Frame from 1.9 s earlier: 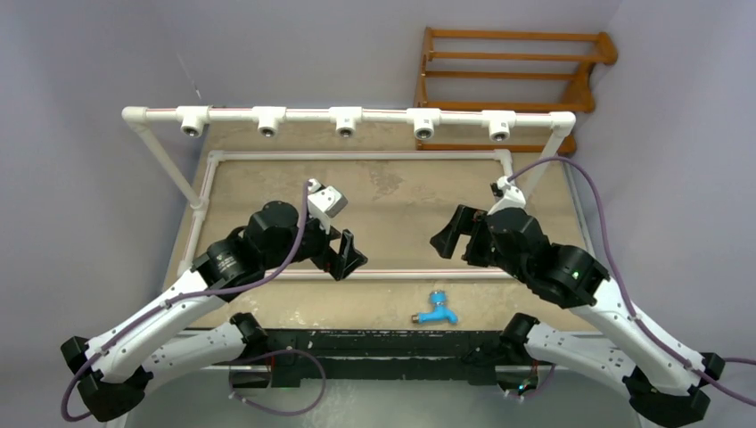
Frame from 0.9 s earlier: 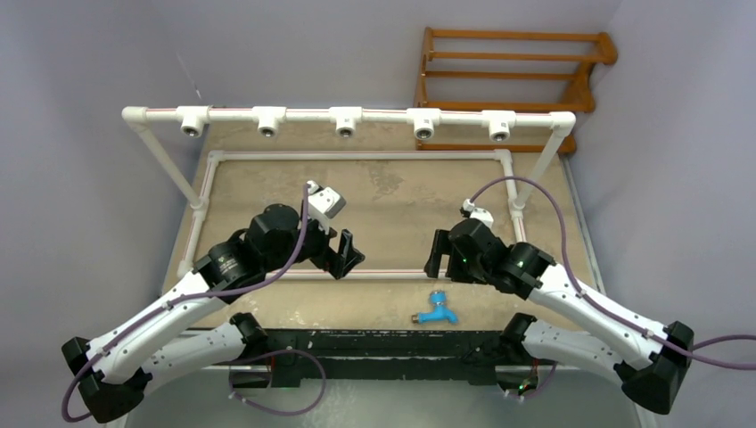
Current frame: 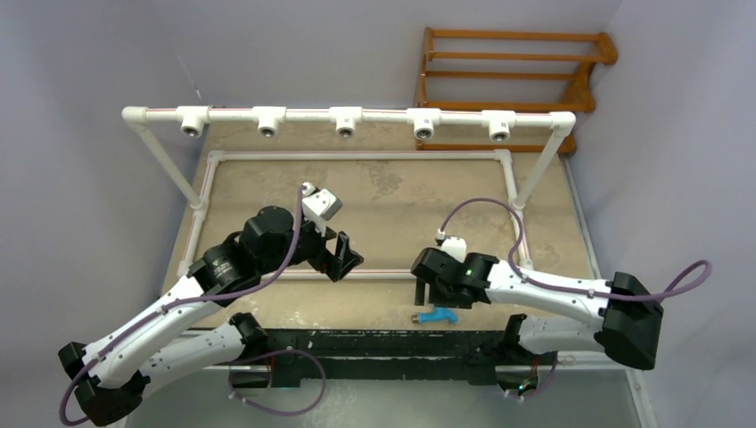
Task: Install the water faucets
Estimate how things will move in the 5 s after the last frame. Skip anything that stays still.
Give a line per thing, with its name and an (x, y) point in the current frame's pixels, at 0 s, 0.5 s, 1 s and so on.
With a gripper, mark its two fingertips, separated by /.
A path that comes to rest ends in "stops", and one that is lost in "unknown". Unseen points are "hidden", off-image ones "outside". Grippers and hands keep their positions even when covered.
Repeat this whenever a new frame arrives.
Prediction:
blue water faucet: (436, 310) (436, 310) (425, 307) (410, 296) (388, 282) (376, 275) (370, 278) (368, 280) (371, 284) (378, 286) (381, 278)
robot's left gripper: (340, 233)/(363, 257) (340, 234)/(363, 259) (340, 235)/(363, 259) (343, 247)/(366, 266) (346, 279)/(370, 287) (352, 289)/(373, 291) (360, 286)/(372, 287) (363, 287)/(368, 287) (363, 290)/(369, 291) (368, 293)/(372, 294) (372, 286)/(372, 288)
robot's right gripper: (421, 299)/(450, 301) (423, 301)/(446, 303) (421, 299)/(434, 300) (407, 286)/(420, 287) (385, 272)/(397, 272) (370, 264)/(382, 264) (364, 268)/(376, 268) (362, 272)/(374, 271) (360, 273)/(378, 273) (382, 274)/(402, 273) (396, 294)/(407, 283)

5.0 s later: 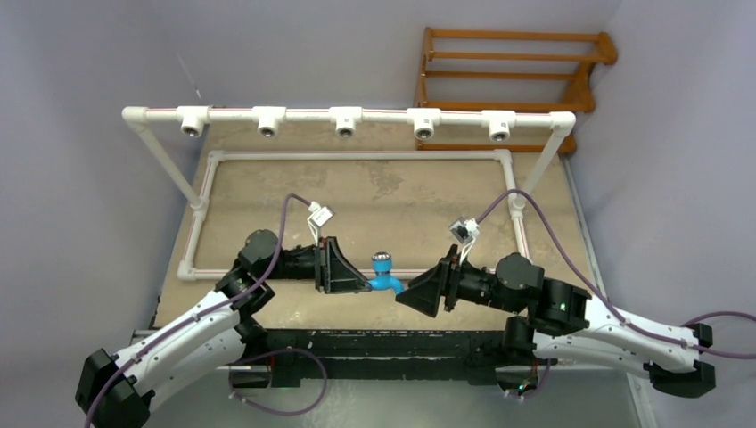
blue water faucet: (380, 277) (377, 285) (376, 285) (375, 283) (375, 280) (390, 261) (412, 193) (425, 175) (430, 175) (427, 176) (422, 172)
robot's left gripper: (371, 284)/(371, 286) (367, 291)/(364, 295) (365, 292)/(362, 295) (365, 290)/(361, 294) (365, 288)/(361, 292) (360, 249)/(362, 265) (339, 161)/(363, 179) (328, 93)/(361, 105) (320, 80)/(353, 88) (325, 89)/(356, 93) (330, 93)/(360, 97)
robot's right gripper: (396, 296)/(407, 283) (381, 296)/(387, 282) (376, 297)/(379, 284) (372, 296)/(375, 287) (373, 291)/(374, 288) (390, 277)/(393, 273) (412, 205)/(419, 202) (423, 184)/(430, 179) (440, 182)/(447, 178) (425, 185)/(432, 182) (426, 180)/(432, 177)

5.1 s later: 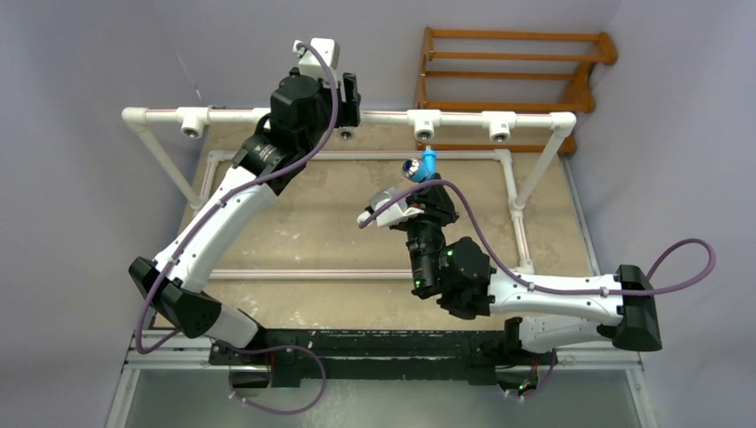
blue water faucet: (423, 169) (422, 176) (424, 178) (419, 168) (417, 160) (418, 155) (417, 150) (420, 145) (428, 142) (430, 147) (431, 153)
robot's left gripper: (332, 94)/(361, 99) (336, 96)/(365, 102) (338, 99)/(366, 106) (339, 99)/(367, 106) (339, 100)/(367, 107) (339, 100)/(367, 108) (339, 101)/(367, 110) (334, 103)/(362, 111) (328, 142)/(354, 147) (320, 154)/(346, 160) (326, 163)/(351, 169)
robot's right gripper: (426, 176)/(432, 172) (425, 183)/(431, 180) (428, 185)/(433, 182) (426, 171)/(431, 168) (423, 165)/(428, 162) (423, 159)/(428, 156) (420, 156)/(426, 152) (419, 154)/(427, 151) (419, 149)/(427, 150) (421, 152)/(427, 155) (421, 154)/(423, 159)

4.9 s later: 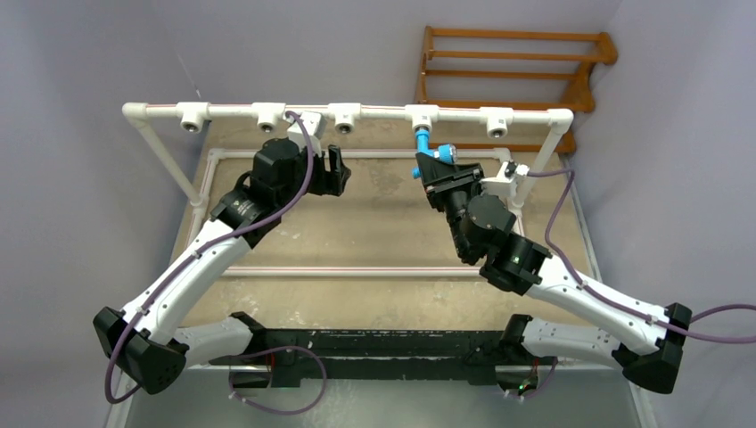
robot's right gripper: (422, 154)/(424, 159) (422, 154)/(421, 159) (422, 158)/(421, 163) (422, 158)/(421, 163) (423, 156)/(420, 167) (425, 157)/(422, 173) (436, 164)/(439, 180) (464, 165)/(487, 167) (441, 165)/(468, 145) (419, 177)/(435, 148) (419, 175)/(429, 151)

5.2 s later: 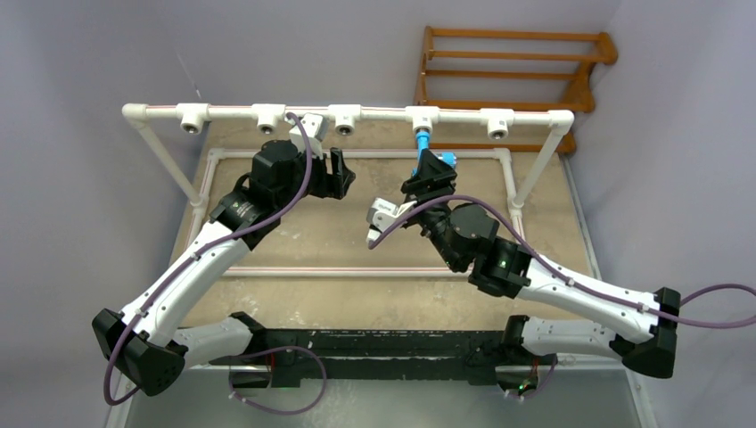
blue water faucet: (431, 156) (432, 158) (424, 158) (425, 158) (443, 152) (461, 148) (468, 153) stops
white PVC pipe frame with sockets: (348, 190) (348, 190) (348, 190) (352, 192) (368, 191) (386, 190) (393, 193) stops
robot's left gripper: (330, 166)/(355, 172) (330, 166)/(355, 172) (330, 166)/(355, 173) (330, 166)/(354, 173) (325, 166)/(351, 175) (304, 144)/(332, 160) (321, 109)/(355, 120) (327, 83)/(363, 92) (317, 81)/(351, 88) stops
robot's right gripper: (413, 170)/(422, 150) (415, 156)/(418, 151) (415, 153)/(423, 149) (424, 155)/(431, 157) (440, 142)/(443, 147) (475, 141)/(477, 146) (471, 148)/(468, 153) (470, 153)/(465, 167) (475, 157)/(495, 164) (492, 153)/(524, 139) (484, 163)/(512, 134)

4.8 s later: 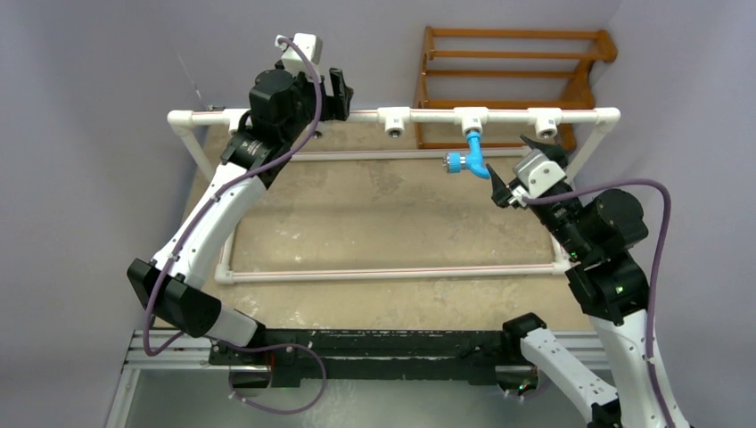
white PVC pipe frame with sockets: (393, 194) (393, 194) (393, 194) (393, 194) (393, 194) (393, 194) (392, 196) (381, 195) (371, 192) stops
robot's left gripper: (318, 83)/(350, 88) (319, 83)/(351, 88) (319, 83)/(351, 88) (320, 83)/(351, 88) (321, 84)/(351, 90) (321, 84)/(351, 91) (320, 85)/(349, 92) (311, 85)/(341, 91) (293, 80)/(325, 85) (297, 83)/(329, 90) (299, 83)/(329, 89)
robot's right gripper: (488, 160)/(518, 134) (472, 165)/(494, 135) (454, 174)/(470, 144) (471, 175)/(487, 146) (456, 170)/(467, 149) (465, 156)/(471, 150) (463, 159)/(473, 159) (459, 156)/(460, 161) (441, 146)/(437, 150) (443, 158)/(436, 175) (466, 175)/(485, 183)

